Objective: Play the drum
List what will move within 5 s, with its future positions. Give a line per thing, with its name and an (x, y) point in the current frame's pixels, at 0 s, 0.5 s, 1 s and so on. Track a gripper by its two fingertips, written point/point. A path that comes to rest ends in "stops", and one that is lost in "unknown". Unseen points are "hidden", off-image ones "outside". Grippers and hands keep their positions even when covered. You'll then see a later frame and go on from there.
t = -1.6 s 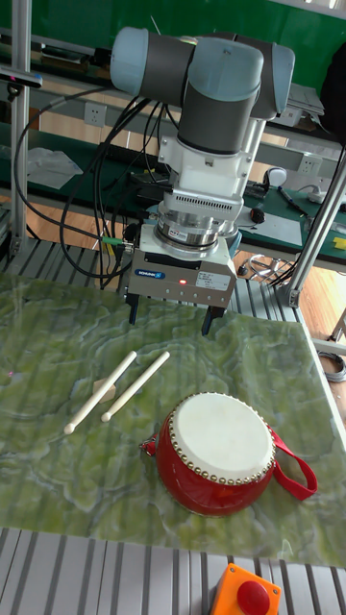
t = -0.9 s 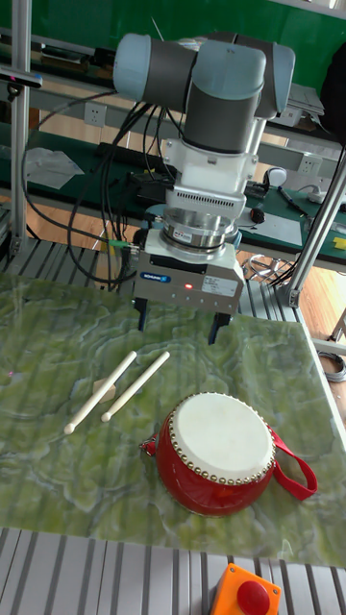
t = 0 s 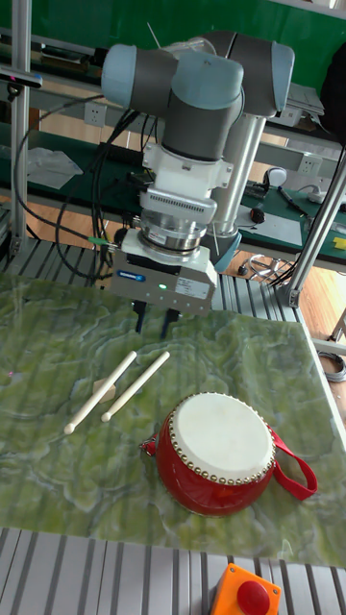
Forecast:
black two-finger gripper: (138, 332)/(163, 338) (125, 324)/(140, 328) (115, 317)/(122, 320) (117, 319)/(124, 321) (120, 320)/(127, 321) (125, 319)/(132, 320) (122, 319)/(129, 320) (105, 318)/(113, 319) (100, 318)/(108, 320) (103, 319)/(110, 321) (104, 318)/(111, 320)

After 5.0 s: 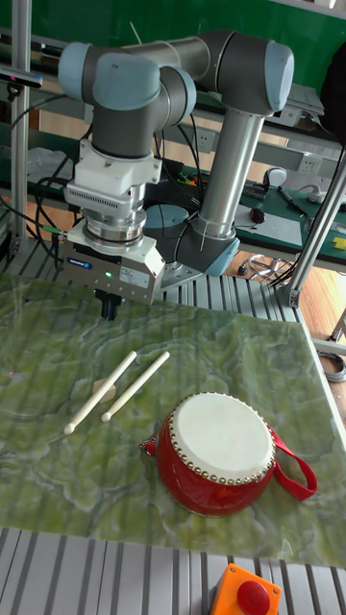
black two-finger gripper: (104, 318)/(111, 320) (102, 322)/(109, 324) (99, 326)/(106, 328) (97, 333)/(105, 335) (96, 343)/(103, 345) (98, 344)/(105, 345) (100, 344)/(106, 346) (101, 345)/(107, 346) (99, 348)/(105, 349) (96, 353)/(103, 355) (93, 366)/(100, 369)

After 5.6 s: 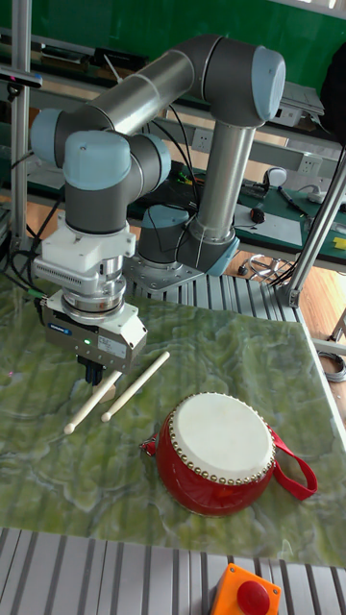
black two-finger gripper: (89, 383)/(96, 385) (93, 387)/(100, 389) (95, 383)/(102, 386) (97, 379)/(104, 382) (100, 379)/(106, 381) (102, 378)/(109, 381) (101, 378)/(108, 380) (100, 378)/(108, 380) (102, 379)/(114, 382) (101, 379)/(117, 384) (90, 375)/(116, 383)

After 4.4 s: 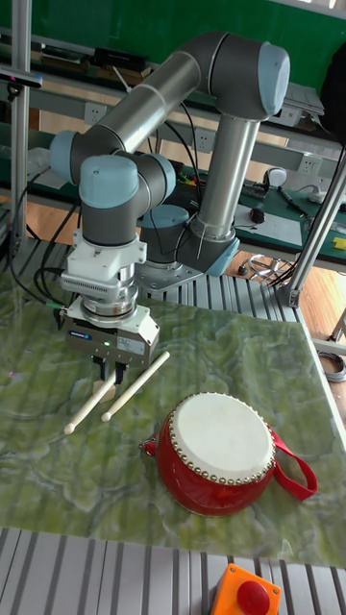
black two-finger gripper: (103, 380)/(118, 384) (92, 376)/(116, 383) (84, 372)/(115, 383) (89, 380)/(116, 391) (93, 385)/(117, 396) (94, 385)/(115, 395) (97, 385)/(112, 392) (98, 386)/(111, 392) (97, 387)/(110, 393) (98, 386)/(111, 392) (99, 385)/(111, 390)

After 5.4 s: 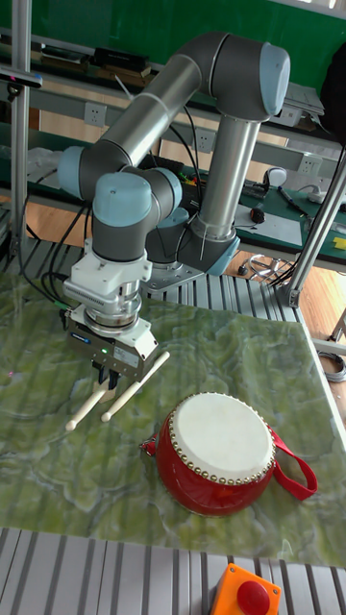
wooden drumstick: (102, 389) (111, 380) (120, 371) (129, 363) (136, 359) (143, 354) (136, 356) (124, 359) (126, 361) (170, 359) (223, 348)
black two-finger gripper: (100, 384)/(111, 389) (109, 374)/(121, 379) (119, 365)/(130, 369) (127, 356)/(139, 360) (134, 351)/(146, 355) (140, 346)/(153, 350) (131, 348)/(144, 350) (119, 351)/(132, 353) (120, 352)/(133, 353) (162, 349)/(176, 351) (215, 337)/(228, 339)

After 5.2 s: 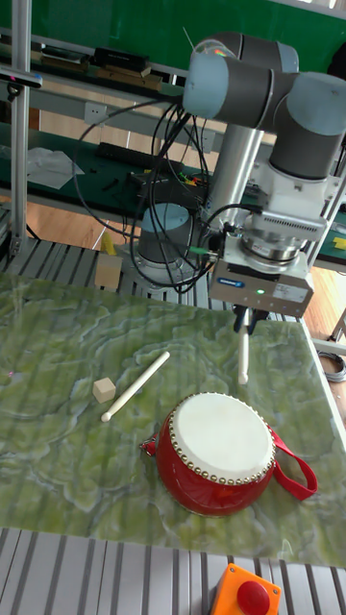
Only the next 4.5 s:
wooden drumstick: (245, 343) (244, 350) (240, 360) (232, 371) (223, 382) (217, 375) (213, 369) (213, 365) (214, 360) (222, 378)
black two-finger gripper: (237, 331)/(250, 334) (237, 338)/(250, 341) (233, 348)/(246, 350) (225, 357)/(238, 360) (217, 366)/(230, 370) (211, 359)/(224, 362) (206, 351)/(219, 354) (208, 347)/(220, 349) (209, 342)/(222, 345) (215, 363)/(228, 366)

